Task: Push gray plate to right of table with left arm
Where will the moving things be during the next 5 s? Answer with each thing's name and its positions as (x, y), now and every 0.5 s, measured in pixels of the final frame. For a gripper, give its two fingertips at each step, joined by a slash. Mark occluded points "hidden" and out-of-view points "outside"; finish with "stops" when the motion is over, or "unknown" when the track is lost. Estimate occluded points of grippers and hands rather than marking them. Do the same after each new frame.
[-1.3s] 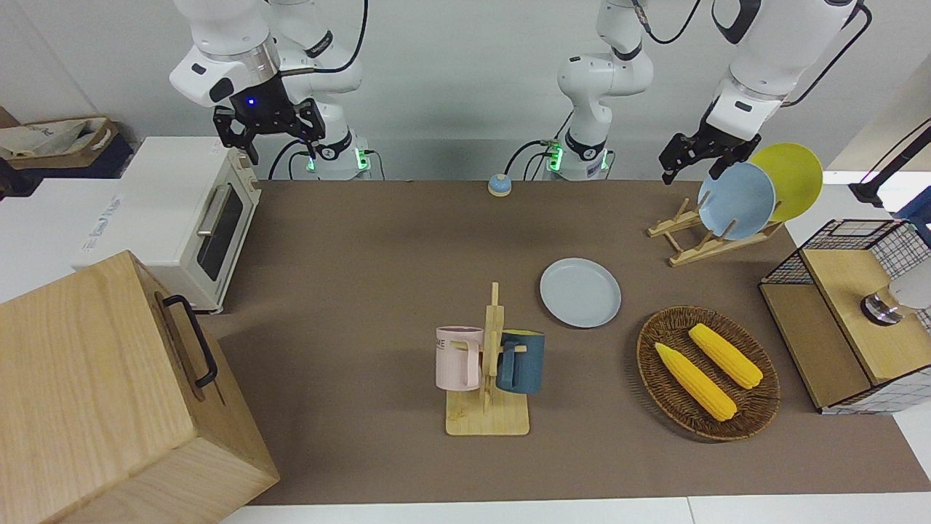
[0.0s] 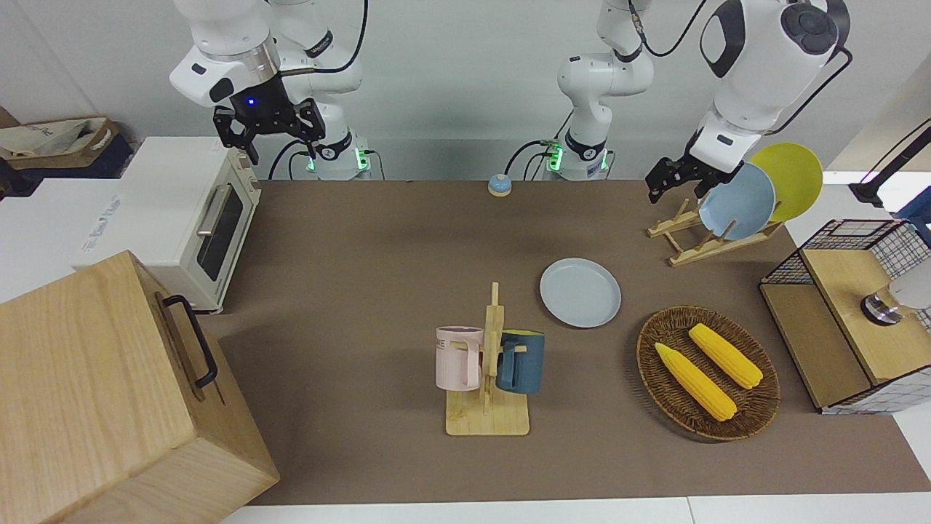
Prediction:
gray plate: (580, 293) (580, 293) (580, 293) (580, 293) (580, 293) (580, 293) (578, 295) (576, 299) (569, 303) (545, 300) (496, 284)
robot's left gripper: (654, 199)/(696, 194) (628, 248)/(666, 241) (609, 273)/(644, 265) (603, 290)/(636, 282) (600, 294)/(633, 286) (603, 299)/(624, 294) (610, 297)/(615, 295) (608, 296)/(610, 295) (602, 295)/(604, 295) (574, 291)/(576, 290) (521, 277)/(523, 276)

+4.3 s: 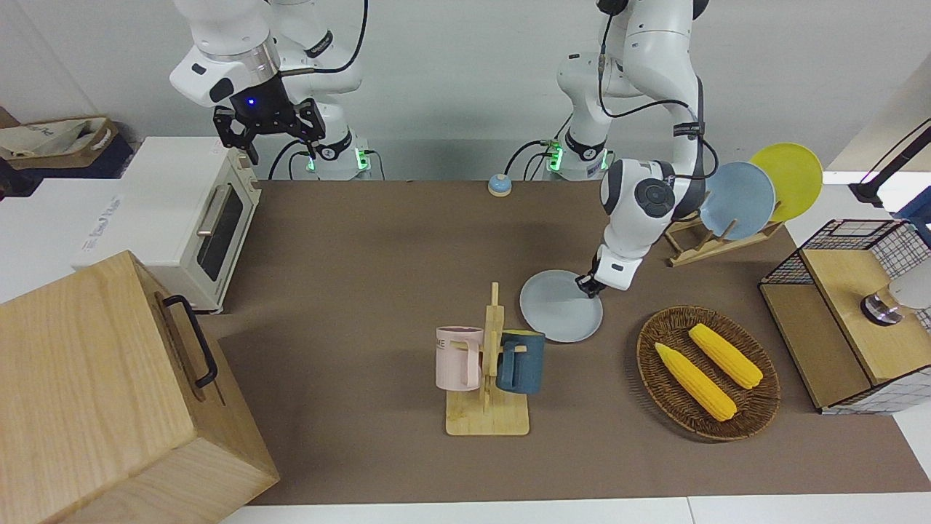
gray plate: (561, 306) (512, 289) (463, 273) (428, 261) (419, 258) stops
robot's left gripper: (589, 294)/(591, 294) (539, 282)/(541, 281) (487, 262)/(489, 261) (447, 242)/(449, 241) (440, 241)/(443, 239) (433, 239)/(456, 227) (441, 219)/(476, 205) (498, 186)/(540, 175) (587, 161)/(633, 156) (651, 156)/(698, 154) (672, 153)/(720, 152)

